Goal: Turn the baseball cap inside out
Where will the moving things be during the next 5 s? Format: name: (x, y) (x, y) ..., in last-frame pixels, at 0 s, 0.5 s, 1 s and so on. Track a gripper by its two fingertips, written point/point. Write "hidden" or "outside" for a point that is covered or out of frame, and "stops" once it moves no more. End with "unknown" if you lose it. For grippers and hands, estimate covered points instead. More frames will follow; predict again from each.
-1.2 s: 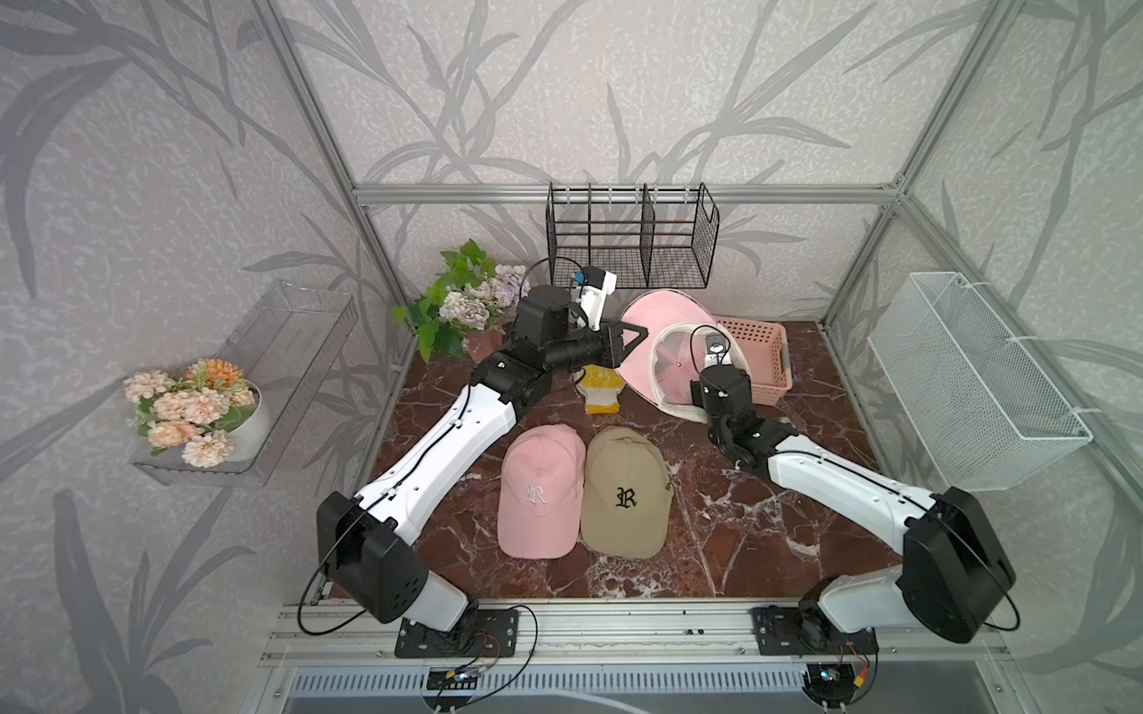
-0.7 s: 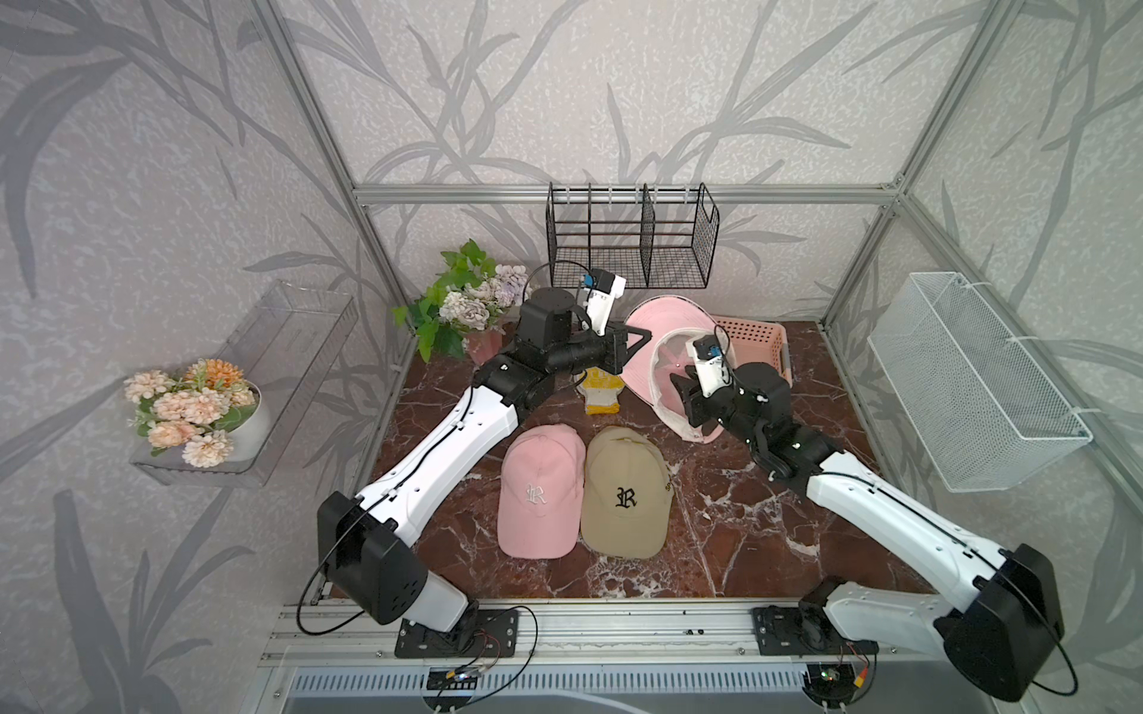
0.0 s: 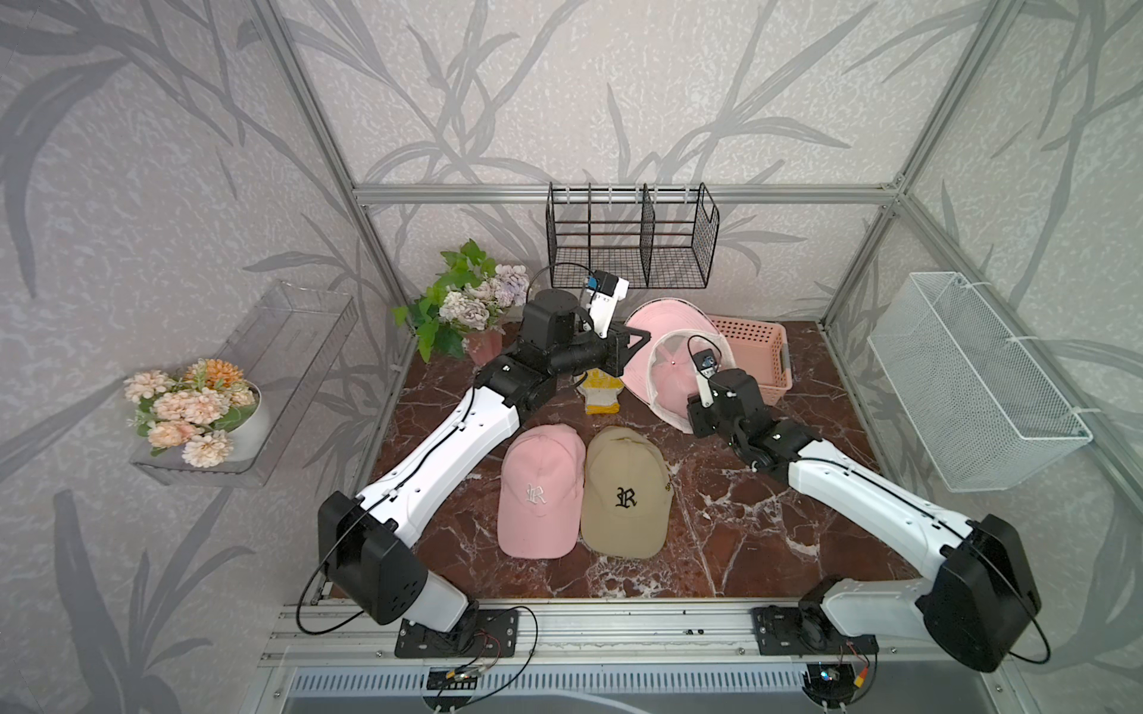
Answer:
pink baseball cap: (677, 362) (688, 377) (661, 353) (679, 369) (689, 380) (697, 407) (693, 444) (699, 461) (708, 474) (715, 485) (716, 487)
robot's left gripper: (647, 336)/(649, 336) (660, 348)/(662, 350) (651, 372)/(653, 374) (668, 391)/(669, 393) (681, 402)/(681, 404) (673, 404)/(682, 436) (628, 423)/(650, 467) (612, 416)/(640, 457) (603, 409)/(634, 446) (530, 391)/(576, 399) (431, 419)/(473, 398)
robot's right gripper: (688, 396)/(704, 391) (696, 388)/(722, 381) (738, 379)/(749, 394) (731, 380)/(736, 397) (730, 380)/(732, 392) (729, 392)/(730, 393) (722, 415)/(722, 416) (732, 448)/(733, 450) (741, 458)/(753, 466) (738, 450)/(761, 463) (782, 428)/(816, 446)

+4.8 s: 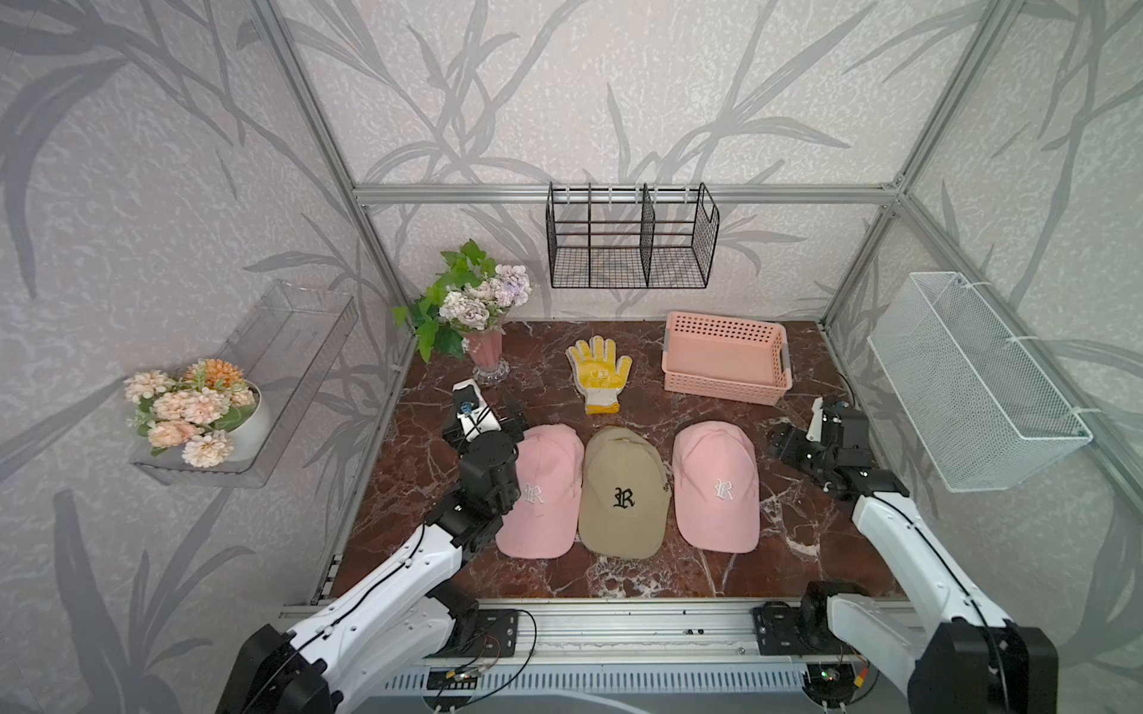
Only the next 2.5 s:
robot's left gripper: (459, 403)/(503, 388) (408, 444)/(453, 419) (423, 440)/(469, 425) (437, 421)/(483, 411) (447, 419)/(492, 412) (447, 418)/(492, 412)
robot's right gripper: (766, 432)/(797, 447) (790, 422)/(825, 440) (780, 412)/(817, 423) (770, 414)/(807, 421) stops

